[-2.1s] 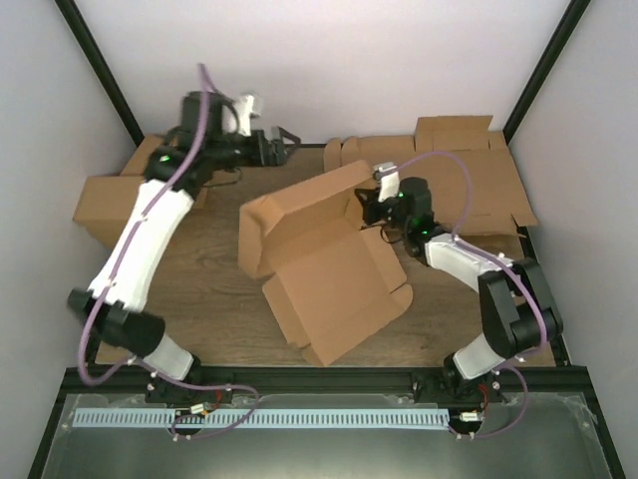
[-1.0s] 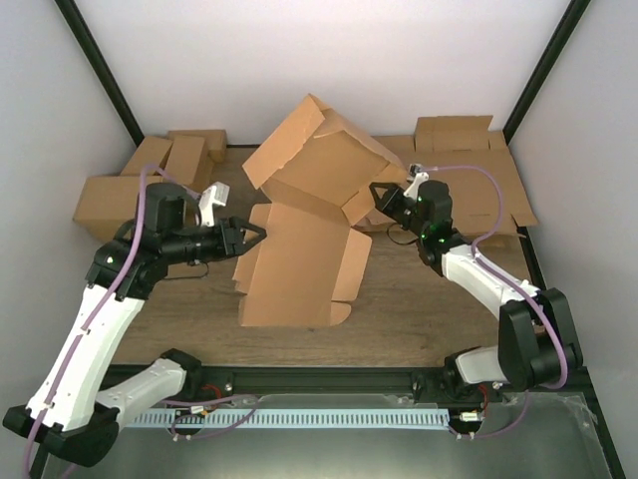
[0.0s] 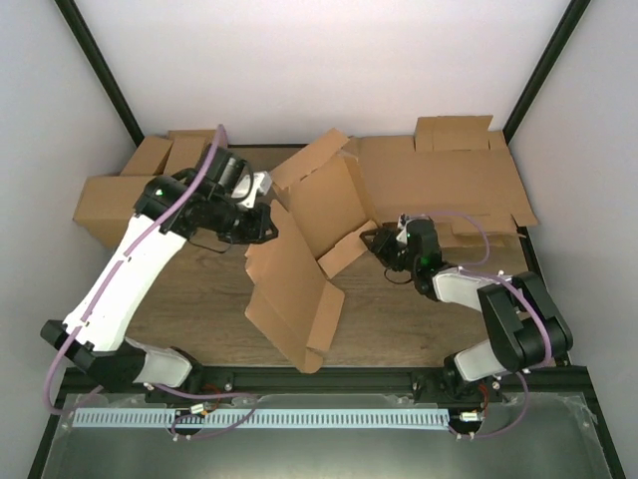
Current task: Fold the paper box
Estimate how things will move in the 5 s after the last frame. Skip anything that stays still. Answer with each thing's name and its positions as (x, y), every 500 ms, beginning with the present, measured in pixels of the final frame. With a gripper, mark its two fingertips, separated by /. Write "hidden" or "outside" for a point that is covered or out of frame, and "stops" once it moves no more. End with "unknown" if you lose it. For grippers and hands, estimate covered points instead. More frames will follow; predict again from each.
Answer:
brown cardboard box with lid: (309, 242) (320, 245) (330, 247) (332, 246) (333, 246) (334, 248) (334, 252) (337, 257) (341, 255) (345, 252) (345, 252)
robot's left gripper: (275, 234)/(276, 234) (300, 245)/(300, 245) (304, 244)/(304, 244) (305, 241)/(306, 241) (308, 242)/(308, 242) (310, 243)/(311, 243) (311, 244)/(311, 244) (315, 244)/(316, 245) (321, 242)/(325, 244) stops
robot's right gripper: (361, 235)/(369, 244) (352, 262)/(361, 271) (364, 258)/(375, 267) (374, 220)/(391, 220) (393, 144)/(423, 147) (383, 138)/(419, 149) (386, 173)/(410, 182) (384, 197)/(407, 206) (381, 184)/(412, 189) (401, 164)/(438, 171) (410, 172)/(434, 191)

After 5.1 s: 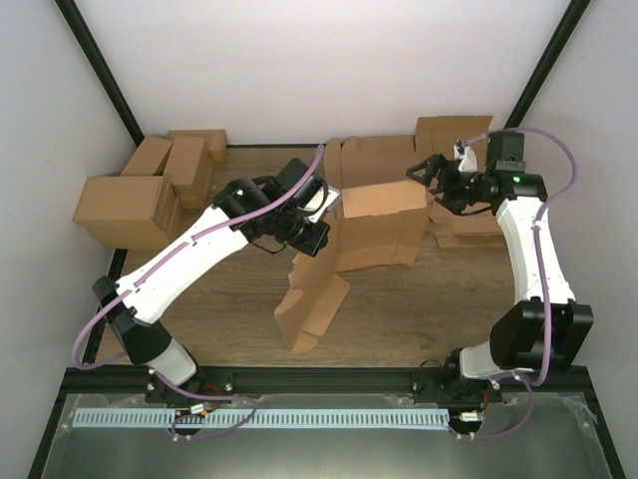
brown cardboard box with lid: (345, 252) (345, 252) (345, 254) (345, 256) (346, 257) (345, 256) (345, 254) (345, 254) (334, 257) stops
robot's left gripper: (321, 241)/(325, 242) (320, 240)/(324, 242) (320, 240)/(323, 242) (323, 241)/(327, 243) (316, 229)/(341, 243) (316, 190)/(350, 202) (340, 185)/(365, 195) (343, 189)/(364, 198) (328, 193)/(347, 199) (324, 195)/(342, 201) (323, 196)/(342, 201)
robot's right gripper: (408, 173)/(429, 194) (405, 177)/(417, 199) (406, 183)/(416, 199) (402, 201)/(414, 214) (396, 204)/(410, 216) (396, 203)/(411, 214) (395, 202)/(412, 213) (393, 197)/(409, 207) (383, 186)/(402, 197) (391, 190)/(406, 212) (351, 207)/(360, 232)

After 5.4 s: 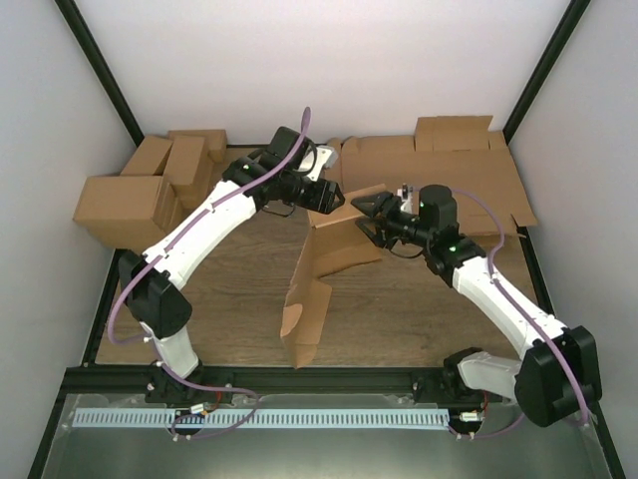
robot's left gripper: (323, 197)/(342, 202) (325, 200)/(341, 204) (321, 201)/(338, 205) (321, 203)/(338, 207) (319, 204)/(340, 209) (299, 195)/(326, 198) (296, 214)/(315, 213) (302, 213)/(316, 211) (304, 216)/(317, 213) (305, 217)/(317, 215) (298, 217)/(321, 213)
robot's right gripper: (352, 202)/(356, 221) (351, 193)/(351, 202) (345, 194)/(345, 194) (344, 193)/(344, 203) (340, 198)/(340, 199) (340, 192)/(341, 203) (336, 201)/(337, 214) (337, 199)/(339, 215) (336, 205)/(338, 220) (326, 208)/(327, 214) (326, 205)/(326, 206)

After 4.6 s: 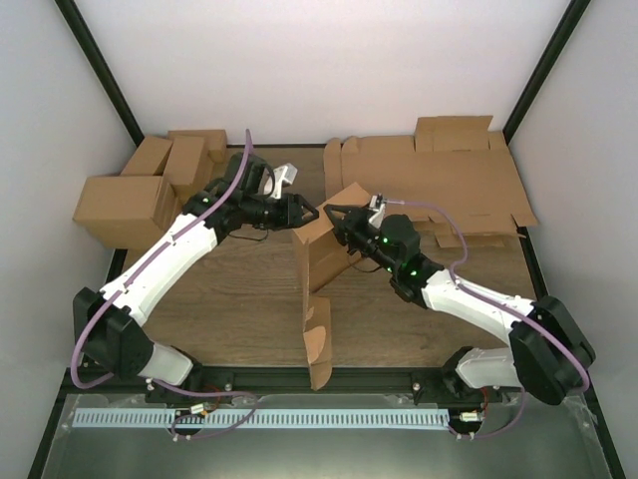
brown cardboard box with lid: (327, 268) (337, 267) (336, 299) (324, 298) (309, 291) (307, 291) (305, 291) (307, 290) (310, 269) (322, 240) (320, 253)
robot's left gripper: (305, 218)/(318, 215) (295, 206)/(321, 201) (260, 181)/(292, 174) (236, 220)/(269, 203) (240, 288)/(271, 267) (235, 290)/(264, 267) (231, 278)/(262, 257) (229, 271)/(261, 253) (225, 243)/(258, 227) (242, 208)/(269, 192) (254, 283)/(277, 260)
robot's right gripper: (326, 207)/(326, 210) (328, 197)/(328, 198) (355, 211)/(357, 216) (362, 171)/(377, 207) (357, 213)/(381, 217) (354, 218)/(378, 214) (329, 236)/(355, 223) (348, 227)/(355, 223) (362, 222)/(362, 222) (408, 213)/(408, 213) (357, 273)/(382, 293)

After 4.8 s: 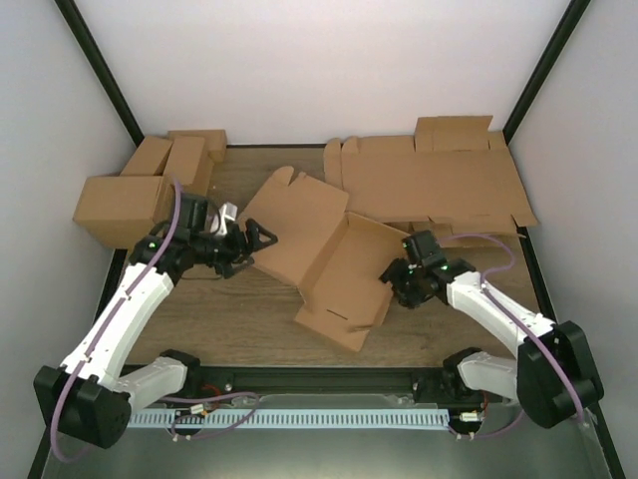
brown cardboard box with lid: (326, 255) (309, 248) (304, 244) (312, 250) (316, 256) (306, 260) (294, 248) (300, 225) (317, 211) (332, 196) (338, 176)
robot's left gripper: (254, 260)/(277, 239) (255, 301)/(275, 277) (261, 283)/(280, 261) (258, 271)/(280, 253) (255, 239)/(281, 225) (248, 258)/(276, 246) (239, 262)/(269, 251) (227, 256)/(257, 239) (230, 265)/(244, 242) (240, 250)/(246, 233) (241, 210)/(243, 187)
robot's right gripper: (379, 277)/(395, 293) (356, 247)/(387, 253) (356, 183)/(382, 174) (347, 200)/(369, 189) (372, 244)/(385, 239) (355, 273)/(367, 267) (355, 278)/(359, 277) (371, 259)/(373, 259) (393, 259)/(395, 259) (388, 252)/(389, 252) (386, 241)/(387, 241)

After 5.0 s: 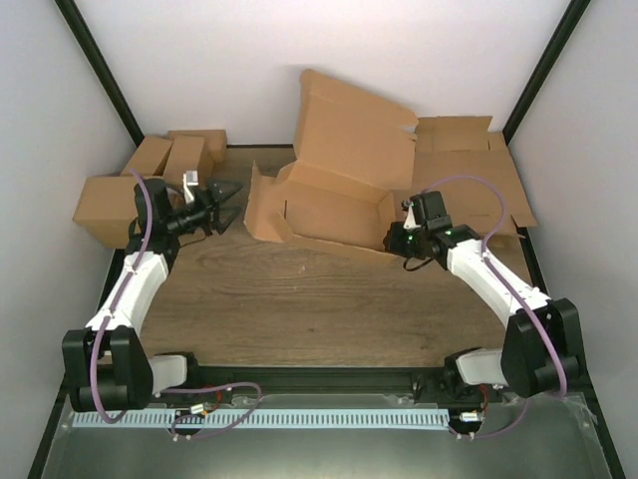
brown cardboard box with lid: (339, 176) (340, 169) (346, 162) (351, 162) (347, 173) (338, 188) (326, 213) (319, 216) stops
robot's left gripper: (241, 207)/(242, 184) (242, 201)/(241, 182) (280, 192)/(280, 171) (283, 190)/(284, 171) (295, 190)/(301, 178) (286, 220)/(299, 213) (274, 259)/(288, 255) (274, 264)/(275, 264) (265, 260)/(266, 260) (264, 255)/(264, 255) (265, 253)/(265, 254)
robot's right gripper: (386, 241)/(387, 241) (384, 235)/(385, 235) (385, 226)/(386, 227) (389, 230)/(390, 230) (388, 233)/(389, 233) (386, 241)/(387, 241) (381, 259)/(382, 259) (374, 263)/(376, 263) (362, 264)/(373, 263) (362, 245)/(385, 247) (369, 182)/(396, 187)

